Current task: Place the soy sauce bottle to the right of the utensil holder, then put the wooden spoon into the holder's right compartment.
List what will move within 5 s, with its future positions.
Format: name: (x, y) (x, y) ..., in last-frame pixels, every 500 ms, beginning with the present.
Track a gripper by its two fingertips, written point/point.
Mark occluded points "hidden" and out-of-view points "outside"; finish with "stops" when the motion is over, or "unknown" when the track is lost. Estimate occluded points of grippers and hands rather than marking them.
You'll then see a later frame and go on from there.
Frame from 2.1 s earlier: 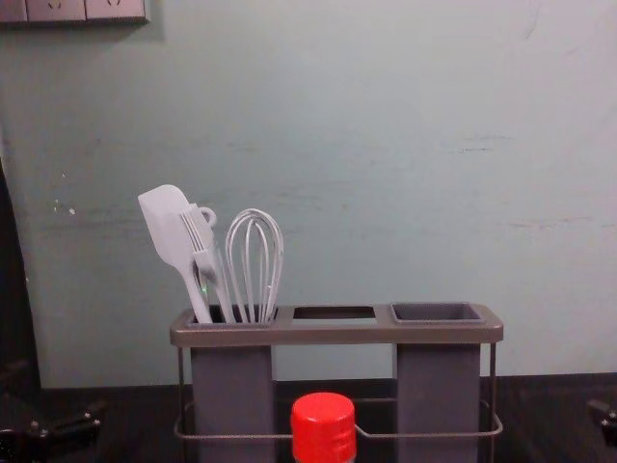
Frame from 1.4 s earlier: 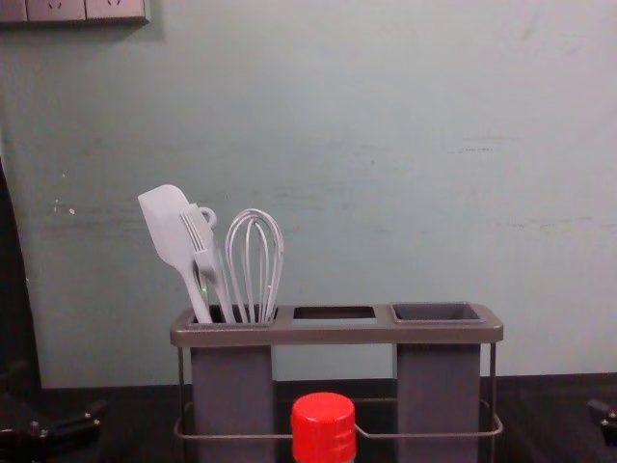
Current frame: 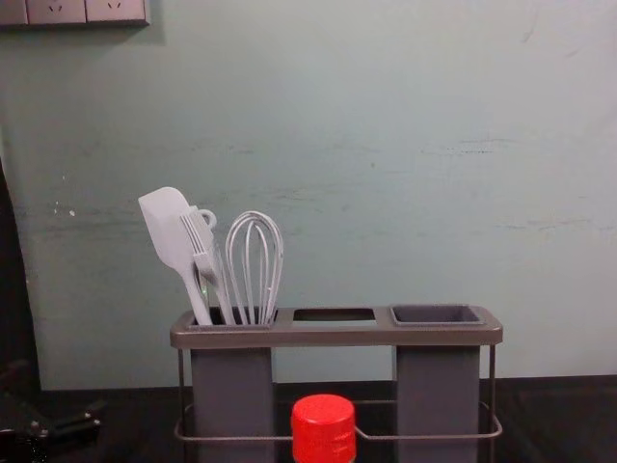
soy sauce bottle with red cap: (323, 429) (323, 429) (323, 429) (323, 429) (323, 429) (323, 429) (323, 429) (327, 427) (359, 397) (490, 377) (585, 380)
robot's right gripper: outside outside outside/(507, 435) outside/(401, 405) (252, 459)/(354, 395) (244, 454)/(346, 394) (257, 441)/(330, 399) (278, 427)/(316, 405) (304, 354)/(342, 336) (451, 288)/(482, 274) (558, 302)/(586, 290)

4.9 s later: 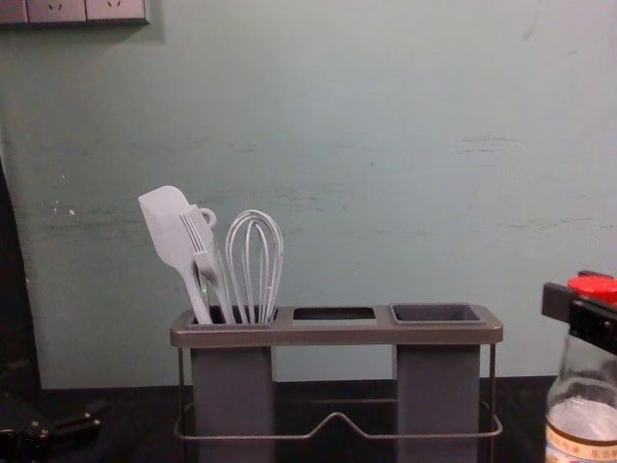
soy sauce bottle with red cap: (586, 380) (580, 382) (558, 384) (553, 386) (546, 389) stops
robot's right gripper: (547, 298)/(575, 286) (549, 299)/(576, 288) (530, 299)/(556, 289) (531, 300)/(557, 293) (530, 312)/(556, 305) (528, 262)/(585, 249) (443, 282)/(517, 255) (331, 416)/(412, 373) outside/(391, 428) outside/(390, 428) outside

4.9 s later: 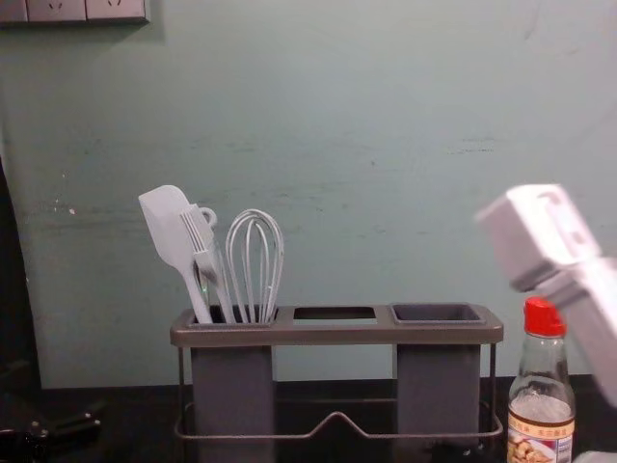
wooden spoon: hidden hidden hidden hidden hidden hidden hidden hidden hidden (427, 428) (463, 361)
robot's right gripper: outside/(396, 455) outside outside outside outside outside outside outside outside outside/(403, 461) (396, 339)/(473, 301)

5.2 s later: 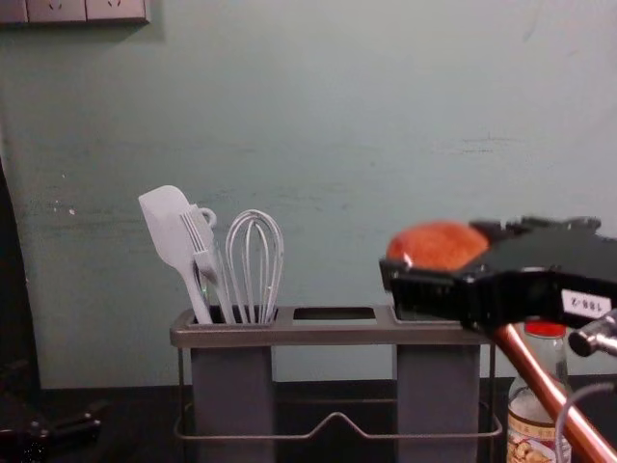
wooden spoon: (487, 316) (492, 270) (482, 238) (462, 198) (443, 159) (432, 108) (430, 133) (427, 169) (424, 204) (422, 242) (421, 291)
robot's right gripper: (392, 276)/(472, 237) (389, 195)/(477, 151) (388, 199)/(476, 156) (390, 197)/(476, 156) (357, 96)/(430, 64) (368, 33)/(442, 16) (379, 56)/(451, 48) (371, 96)/(442, 90) (373, 139)/(444, 133) (383, 157)/(453, 151) (380, 156)/(456, 150)

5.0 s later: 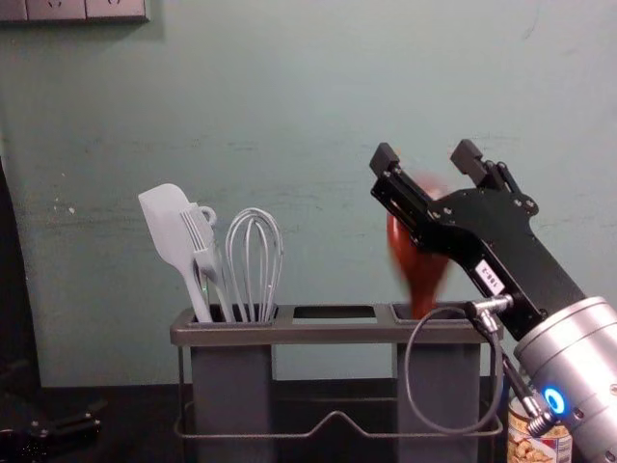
wooden spoon: (421, 291) (457, 313) (469, 316) stops
robot's right gripper: (380, 156)/(456, 150) (374, 153)/(457, 147) (374, 91)/(463, 78) outside (593, 51)/outside outside outside (615, 344)/outside stops

